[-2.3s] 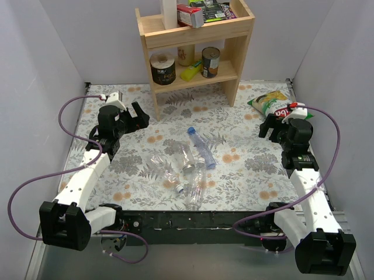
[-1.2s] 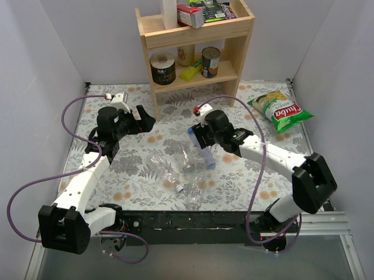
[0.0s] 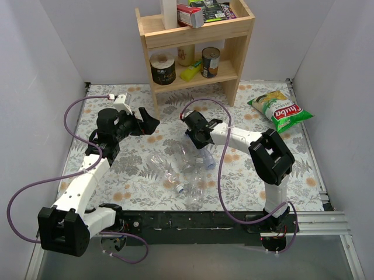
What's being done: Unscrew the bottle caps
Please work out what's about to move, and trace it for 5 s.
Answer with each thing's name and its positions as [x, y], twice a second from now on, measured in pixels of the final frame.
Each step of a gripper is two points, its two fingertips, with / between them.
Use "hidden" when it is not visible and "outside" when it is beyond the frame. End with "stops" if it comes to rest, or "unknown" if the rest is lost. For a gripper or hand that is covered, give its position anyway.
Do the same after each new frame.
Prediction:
blue-tinted plastic bottle: [202, 150] [203, 135] [198, 121] [193, 118] [188, 121] [187, 121] [189, 124] [193, 128] [195, 130] [197, 134] [200, 141]
blue bottle cap: hidden [193, 111] [193, 91] [189, 87] [185, 90] [185, 90] hidden hidden hidden hidden [200, 112]
robot's left gripper: [142, 121]/[159, 121] [150, 109]/[165, 111] [173, 120]/[182, 127] [186, 128]/[193, 135] [191, 134]/[193, 136] [188, 131]/[192, 133] [189, 134]/[194, 137] [191, 137]/[195, 141] [193, 138]/[197, 142] [194, 141]/[199, 146] [201, 154]/[202, 159]
robot's right gripper: [200, 145]/[201, 145] [209, 124]/[209, 124] [199, 116]/[199, 116] [193, 113]/[193, 113] [189, 117]/[189, 117] [189, 121]/[200, 118] [194, 93]/[207, 87] [188, 103]/[199, 99] [190, 101]/[198, 99] [193, 103]/[198, 101] [194, 119]/[195, 114]

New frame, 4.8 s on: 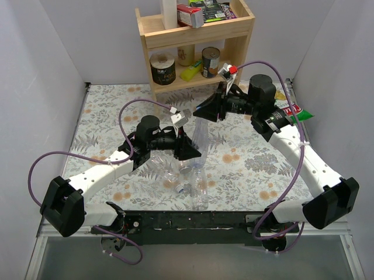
blue-tinted plastic bottle: [200, 138] [199, 143] [196, 133] [195, 129] [194, 129] [194, 130] [199, 134] [202, 145] [201, 139] [195, 129] [193, 128]
blue bottle cap: [200, 108] [200, 116] [197, 106] [197, 103] [196, 103] [195, 103] [202, 105] [206, 117] [206, 111] [198, 103] [194, 103]
robot's left gripper: [199, 149]/[202, 154] [200, 154]/[202, 159] [195, 141]/[199, 146] [192, 138]/[197, 142] [190, 138]/[195, 142] [190, 139]/[195, 143] [196, 143]/[200, 147] [202, 154]/[203, 160] [199, 146]/[202, 152] [193, 137]/[197, 142] [190, 136]/[195, 140]
robot's right gripper: [194, 112]/[196, 108] [195, 121]/[195, 115] [201, 121]/[208, 108] [191, 109]/[203, 100] [192, 104]/[203, 99] [192, 104]/[196, 102] [198, 107]/[201, 103] [201, 121]/[201, 115] [206, 117]/[209, 104] [213, 105]/[222, 98] [192, 98]/[205, 93]

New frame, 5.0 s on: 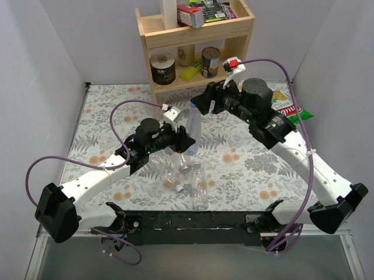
blue-tinted plastic bottle: [193, 128] [192, 128] [194, 132] [198, 138] [201, 143] [200, 136] [193, 127] [191, 125] [191, 125] [191, 126] [193, 129]
blue bottle cap: [194, 103] hidden hidden hidden [204, 113] [221, 99] hidden hidden hidden hidden [251, 159]
robot's left gripper: [190, 136]/[195, 140] [190, 137]/[195, 140] [190, 137]/[195, 141] [197, 145]/[200, 150] [201, 155]/[202, 161] [200, 147]/[203, 152] [188, 134]/[193, 137] [187, 134]/[192, 138] [187, 134]/[192, 138] [187, 134]/[192, 138] [189, 138]/[194, 142]
robot's right gripper: [192, 98]/[205, 93] [188, 101]/[200, 97] [189, 101]/[194, 99] [196, 107]/[199, 103] [202, 114]/[202, 109] [214, 98]/[217, 94] [240, 132]/[246, 132] [246, 154]/[252, 155] [250, 158]/[256, 159] [249, 157]/[258, 158] [251, 142]/[261, 143]

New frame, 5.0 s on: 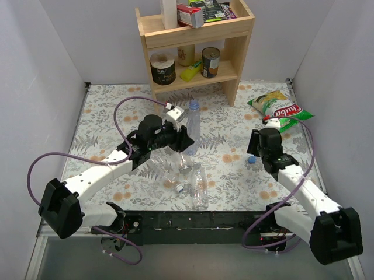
blue-tinted plastic bottle: [192, 128] [202, 142] [202, 141] [203, 141] [209, 137] [220, 133] [238, 130] [248, 135] [252, 125] [249, 128] [248, 130]
robot's left gripper: [189, 137]/[194, 141] [198, 150]/[201, 155] [199, 150]/[202, 155] [198, 151]/[201, 155] [194, 144]/[205, 157] [189, 138]/[203, 148] [183, 128]/[197, 136] stops
robot's right gripper: [250, 145]/[261, 146] [217, 111]/[226, 107] [201, 122]/[208, 117] [200, 121]/[204, 118] [205, 118]/[209, 115] [215, 112]/[220, 110] [235, 115]/[241, 113] [247, 119]/[253, 118] [253, 114]/[259, 113] [249, 115]/[255, 115] [248, 118]/[254, 117]

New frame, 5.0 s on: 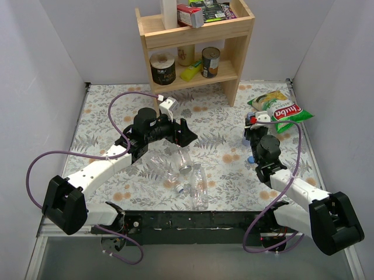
clear plastic bottle with white cap: [199, 187] [199, 187] [199, 187] [199, 187] [199, 187] [199, 187] [199, 187] [201, 186] [201, 159] [200, 128] [194, 122]
robot's left gripper: [183, 128]/[197, 136] [183, 128]/[197, 136] [183, 128]/[197, 136] [183, 128]/[197, 136] [164, 121]/[181, 122] [158, 116]/[176, 117] [158, 116]/[176, 117] [160, 117]/[178, 118] [170, 119]/[185, 122] [186, 129]/[192, 135] [189, 132]/[194, 137]
robot's right gripper: [248, 118]/[254, 117] [247, 119]/[258, 118] [246, 120]/[265, 118] [252, 118]/[272, 116] [210, 122]/[227, 113] [193, 162]/[207, 157] [193, 173]/[207, 171] [194, 173]/[203, 172] [203, 149]/[212, 148] [198, 114]/[206, 113] [192, 112]/[198, 110]

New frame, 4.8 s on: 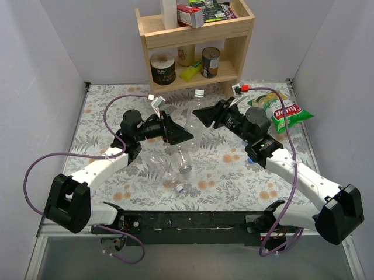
clear plastic bottle with white cap: [195, 121] [191, 124] [189, 126] [190, 128] [191, 129] [191, 129] [191, 130] [193, 134] [194, 141] [193, 135] [192, 132]
robot's left gripper: [188, 131]/[194, 136] [191, 135]/[194, 138] [191, 137]/[194, 139] [191, 137]/[197, 141] [190, 138]/[196, 142] [190, 138]/[197, 142] [190, 138]/[197, 143] [194, 141]/[199, 146] [198, 151]/[198, 158] [195, 143]/[198, 150] [192, 138]/[198, 144]
robot's right gripper: [195, 110]/[201, 108] [188, 114]/[195, 112] [188, 115]/[200, 110] [190, 97]/[205, 93] [190, 104]/[202, 101] [192, 104]/[200, 102] [194, 104]/[199, 102] [198, 106]/[201, 103] [196, 116]/[197, 111] [200, 115]/[204, 106] [194, 109]/[205, 102]

